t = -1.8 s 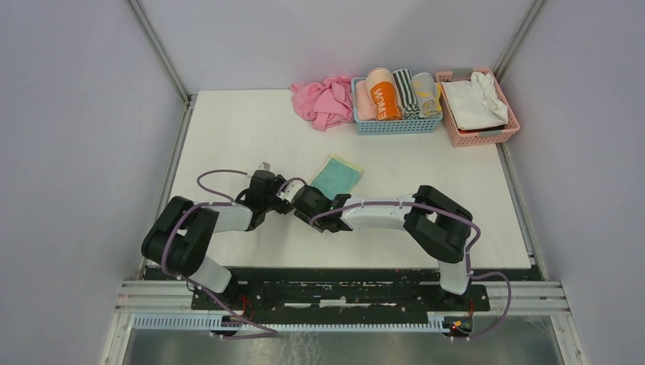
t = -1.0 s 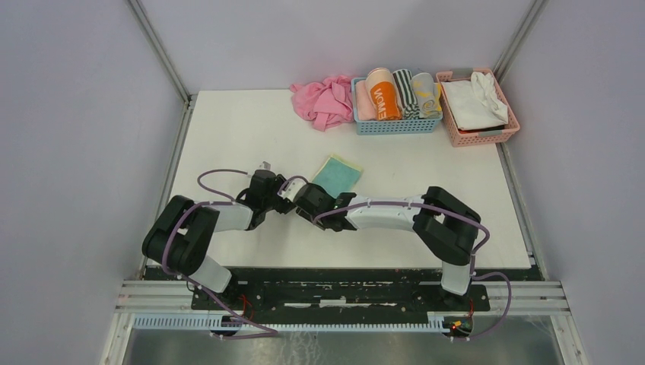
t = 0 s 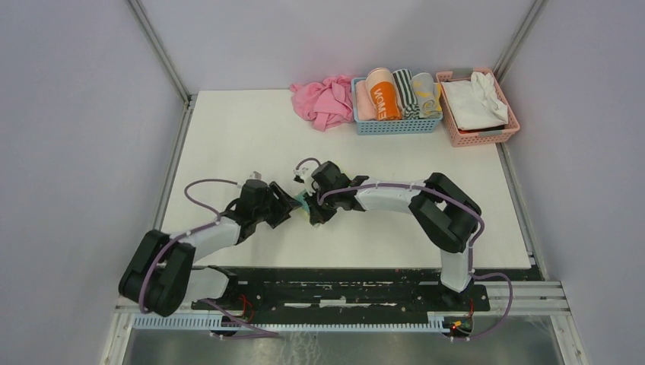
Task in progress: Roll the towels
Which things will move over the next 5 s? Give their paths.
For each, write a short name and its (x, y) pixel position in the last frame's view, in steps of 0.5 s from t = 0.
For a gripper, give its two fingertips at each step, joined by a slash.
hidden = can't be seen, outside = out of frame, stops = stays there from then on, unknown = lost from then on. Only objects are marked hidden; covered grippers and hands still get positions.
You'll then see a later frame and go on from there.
teal and yellow towel: (319, 195) (313, 208) (315, 210) (316, 209) (317, 208) (317, 208) (316, 209) (312, 212) (314, 212) (319, 210) (322, 209)
robot's left gripper: (290, 214)/(300, 203) (282, 228)/(294, 214) (292, 217)/(299, 209) (293, 213)/(293, 213) (290, 217)/(290, 217) (289, 218)/(289, 218) (289, 218)/(289, 218) (276, 219)/(287, 206) (278, 221)/(288, 209) (285, 222)/(294, 211) (295, 217)/(301, 211)
robot's right gripper: (312, 221)/(312, 221) (305, 226)/(305, 226) (308, 232)/(308, 232) (313, 229)/(317, 227) (309, 241)/(315, 230) (299, 245)/(304, 233) (303, 237)/(303, 237) (301, 234)/(301, 234) (308, 233)/(308, 233) (314, 230)/(314, 230) (317, 228)/(318, 228)

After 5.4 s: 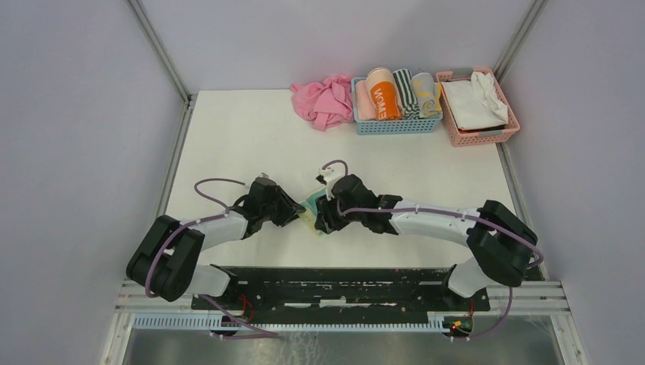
teal and yellow towel: (326, 209) (329, 207) (328, 206) (324, 211) (319, 220) (323, 219) (327, 218) (329, 221) (331, 223) (333, 222) (336, 220)
robot's left gripper: (298, 215)/(304, 209) (299, 215)/(304, 209) (299, 215)/(304, 209) (284, 220)/(295, 209) (284, 224)/(296, 212) (293, 226)/(303, 217) (297, 224)/(307, 215) (299, 223)/(309, 215) (299, 223)/(309, 215) (300, 221)/(312, 211) (315, 216)/(324, 208)
robot's right gripper: (316, 226)/(324, 221) (309, 235)/(316, 224) (316, 231)/(321, 222) (316, 231)/(316, 231) (314, 235)/(314, 235) (321, 235)/(321, 235) (324, 225)/(330, 223) (319, 230)/(331, 222) (318, 233)/(318, 233) (325, 234)/(325, 234) (331, 234)/(331, 234)

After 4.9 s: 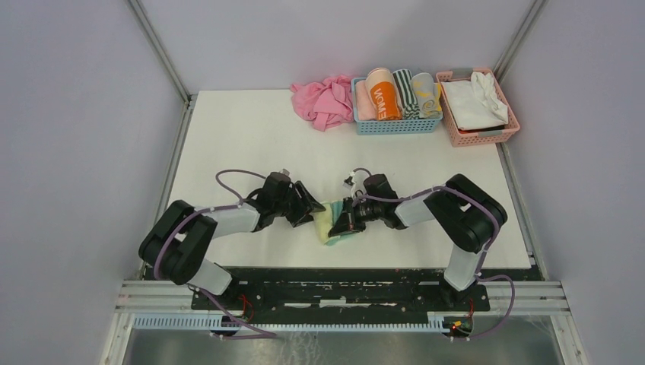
teal and yellow towel: (337, 221) (327, 216) (320, 219) (319, 215) (317, 215) (319, 218) (322, 221) (325, 224) (326, 225) (316, 229) (305, 230)
robot's left gripper: (314, 217)/(324, 208) (307, 221)/(310, 218) (298, 224)/(300, 221) (297, 225)/(300, 221) (294, 226)/(300, 218) (288, 224)/(297, 210) (290, 231)/(301, 217) (301, 226)/(310, 216) (314, 224)/(324, 215) (307, 225)/(311, 221) (292, 230)/(294, 226)
robot's right gripper: (330, 235)/(330, 235) (332, 224)/(334, 223) (317, 234)/(327, 218) (315, 246)/(322, 227) (319, 236)/(319, 236) (312, 242)/(312, 242) (314, 235)/(314, 235) (321, 237)/(321, 237) (322, 238)/(322, 238) (329, 239)/(339, 232) (299, 248)/(310, 231)

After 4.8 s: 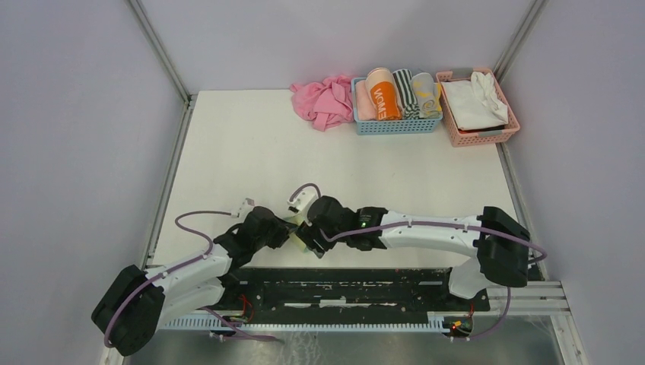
robot's left gripper: (292, 230)/(295, 225) (290, 231)/(293, 227) (291, 231)/(293, 226) (291, 230)/(293, 226) (291, 230)/(293, 226) (290, 232)/(292, 226) (283, 232)/(287, 217) (285, 229)/(295, 215) (300, 224)/(311, 211) (305, 221)/(312, 211) (306, 222)/(309, 217)
robot's right gripper: (309, 246)/(320, 230) (289, 244)/(299, 228) (304, 250)/(311, 238) (303, 250)/(311, 234) (296, 250)/(304, 235) (301, 243)/(304, 238) (310, 238)/(310, 238) (325, 233)/(325, 233) (327, 232)/(327, 232) (322, 234)/(322, 234) (316, 236)/(326, 231)

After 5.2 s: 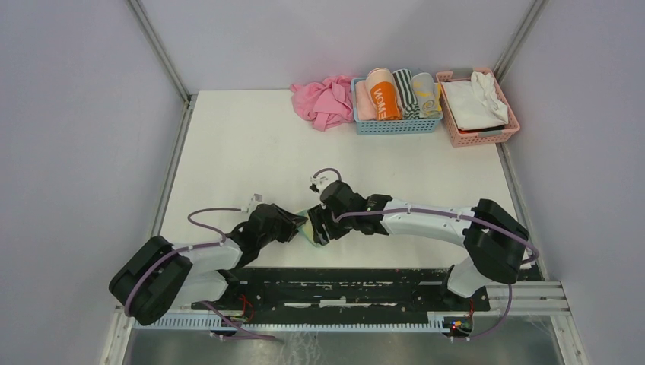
teal and yellow towel: (313, 227) (313, 228) (313, 229) (313, 229) (313, 229) (312, 229) hidden hidden hidden (391, 83) (401, 79)
robot's left gripper: (302, 223)/(305, 218) (303, 223)/(306, 218) (303, 224)/(306, 219) (303, 223)/(306, 218) (302, 224)/(305, 218) (302, 224)/(305, 218) (303, 224)/(305, 218) (303, 218)/(307, 207) (268, 174)/(276, 158) (233, 158)/(253, 145) (233, 167)/(254, 156)
robot's right gripper: (315, 238)/(331, 229) (307, 242)/(325, 227) (309, 243)/(324, 230) (311, 243)/(327, 229) (304, 228)/(314, 218) (308, 243)/(318, 230) (311, 238)/(320, 227) (322, 224)/(322, 224) (351, 169)/(352, 169) (402, 89)/(403, 89) (401, 88)/(402, 87)

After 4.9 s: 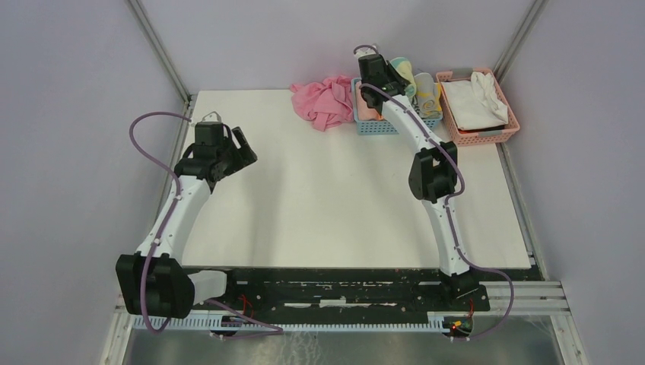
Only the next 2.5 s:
robot's left gripper: (233, 167)/(254, 155) (234, 169)/(255, 158) (234, 171)/(255, 160) (233, 170)/(254, 159) (230, 165)/(255, 156) (213, 178)/(241, 170)
robot's right gripper: (405, 83)/(406, 82) (393, 94)/(399, 90) (391, 95)/(407, 89) (390, 95)/(412, 86) (424, 123)/(458, 119) (450, 174)/(484, 178)

